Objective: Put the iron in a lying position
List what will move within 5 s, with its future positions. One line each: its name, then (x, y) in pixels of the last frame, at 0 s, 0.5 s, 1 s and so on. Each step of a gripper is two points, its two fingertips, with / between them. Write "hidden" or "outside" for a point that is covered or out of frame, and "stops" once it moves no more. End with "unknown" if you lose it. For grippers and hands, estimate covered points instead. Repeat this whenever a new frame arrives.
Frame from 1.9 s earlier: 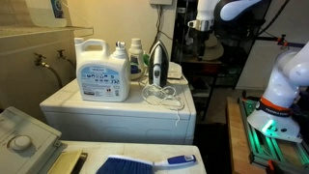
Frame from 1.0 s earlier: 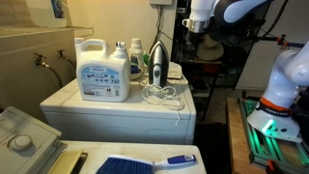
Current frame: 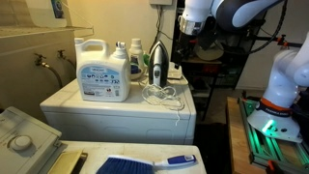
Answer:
gripper: (185, 60)/(177, 68) (181, 63)/(169, 71) (176, 70)/(164, 78) (168, 71)/(156, 79) (161, 76)/(148, 84) (155, 78)/(143, 86) (150, 80)/(142, 85) (146, 81)/(141, 84) (145, 80)/(139, 82) (149, 76)/(143, 76) (151, 74)/(145, 73)

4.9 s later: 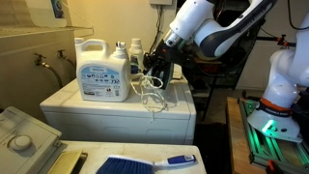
black and white iron: (161, 68) (163, 70) (165, 71) (168, 73) (170, 74) (170, 74) (170, 74) (171, 76) (172, 78) stops
gripper: (151, 75)/(144, 74) (153, 73)/(147, 70) (156, 72)/(150, 69) (160, 72)/(154, 68) (164, 71)/(158, 68) (164, 72)/(159, 69) (165, 72)/(160, 68) (166, 72)/(160, 68) (175, 82)/(164, 77) (177, 82)/(165, 77) (178, 79)/(167, 77)

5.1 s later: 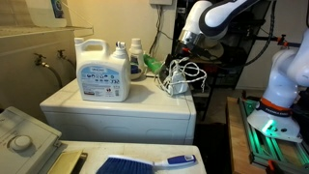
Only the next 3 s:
black and white iron: (173, 77) (173, 77) (172, 79) (170, 81) (166, 83) (164, 85) (163, 85)
gripper: (177, 78)/(167, 76) (171, 77)/(168, 76) (170, 78)/(169, 78) (168, 80)/(168, 81) (163, 82)/(163, 82) (162, 83)/(159, 83) (169, 72)/(158, 70)

